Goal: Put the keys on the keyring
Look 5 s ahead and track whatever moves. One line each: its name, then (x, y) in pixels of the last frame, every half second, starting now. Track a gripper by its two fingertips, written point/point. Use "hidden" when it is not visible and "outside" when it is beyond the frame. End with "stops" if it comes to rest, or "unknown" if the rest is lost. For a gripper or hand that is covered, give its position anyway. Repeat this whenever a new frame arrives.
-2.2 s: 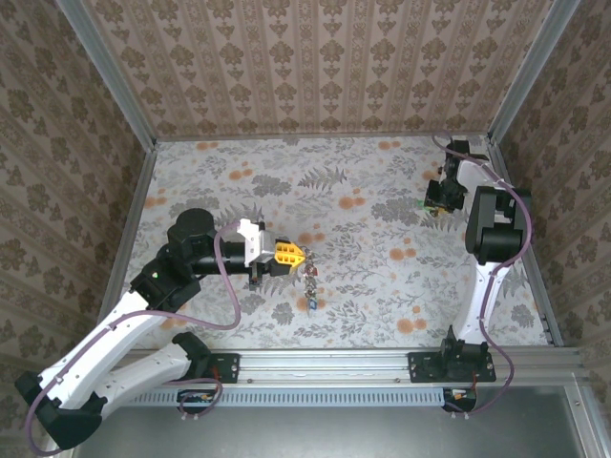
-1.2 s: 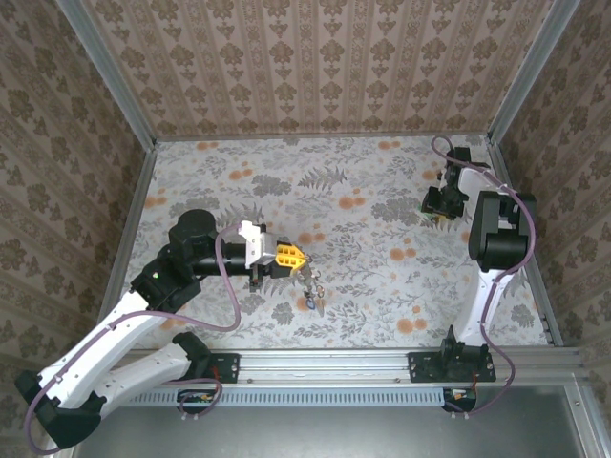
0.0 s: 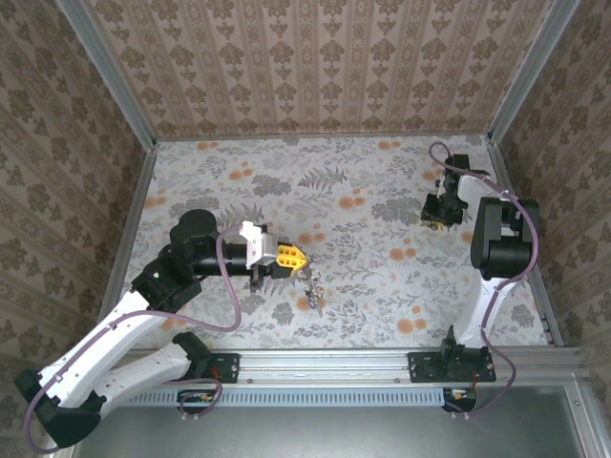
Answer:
key with green tag: (427, 222) (427, 222) (424, 219) (424, 219) (423, 218) (423, 218) (423, 218) (424, 218) (411, 216) (379, 211) (339, 222)
robot's right gripper: (426, 220)/(436, 222) (427, 222)/(435, 224) (428, 223)/(433, 224) (430, 222)/(432, 222) (429, 221)/(432, 222) (429, 221)/(433, 222) (428, 224)/(432, 224) (428, 224)/(432, 224) (429, 224)/(430, 224) (404, 202)/(405, 202) (340, 214)/(340, 214)

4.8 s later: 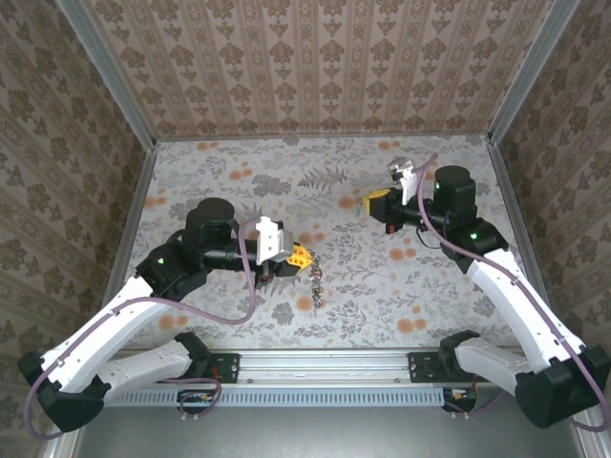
key with green tag: (360, 208) (322, 239) (319, 256) (316, 269) (315, 266) (313, 266) (312, 268) (313, 267) (310, 267) stops
robot's right gripper: (363, 199)/(364, 199) (323, 234)/(323, 233) (319, 251)/(319, 250) (315, 263)/(315, 262) (316, 258)/(316, 257) (311, 262)/(311, 261) stops

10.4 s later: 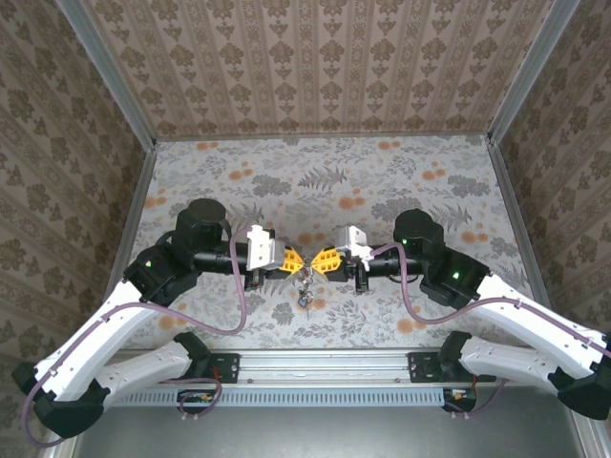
key with green tag: (310, 270) (311, 269) (311, 269) (309, 270) (308, 270) (309, 271) (308, 273) (305, 276) (303, 281) (304, 286) (307, 294)

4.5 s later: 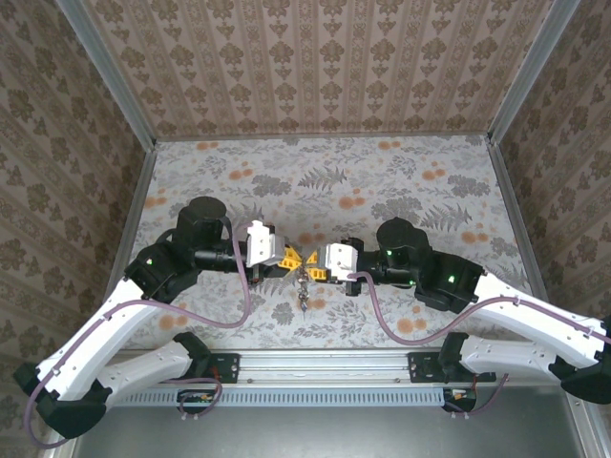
key with green tag: (304, 286) (307, 294) (307, 293) (306, 288) (316, 292) (322, 301) (308, 289) (311, 293) (311, 300) (309, 292) (318, 298)
robot's left gripper: (300, 263)/(300, 263) (301, 263)/(301, 263) (300, 264)/(300, 264) (301, 261)/(301, 263) (294, 247)/(296, 259) (298, 251)/(300, 263) (304, 256)/(305, 261) stops
robot's right gripper: (307, 269)/(308, 263) (316, 270)/(318, 256) (304, 270)/(306, 258) (305, 262)/(305, 262) (309, 255)/(310, 254) stops

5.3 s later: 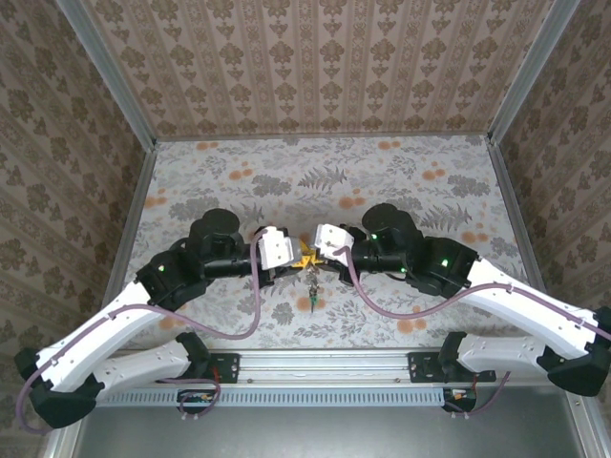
key with green tag: (313, 301) (305, 292) (320, 292) (319, 291) (317, 290) (310, 293) (300, 297) (300, 301) (300, 304) (300, 296) (309, 295)

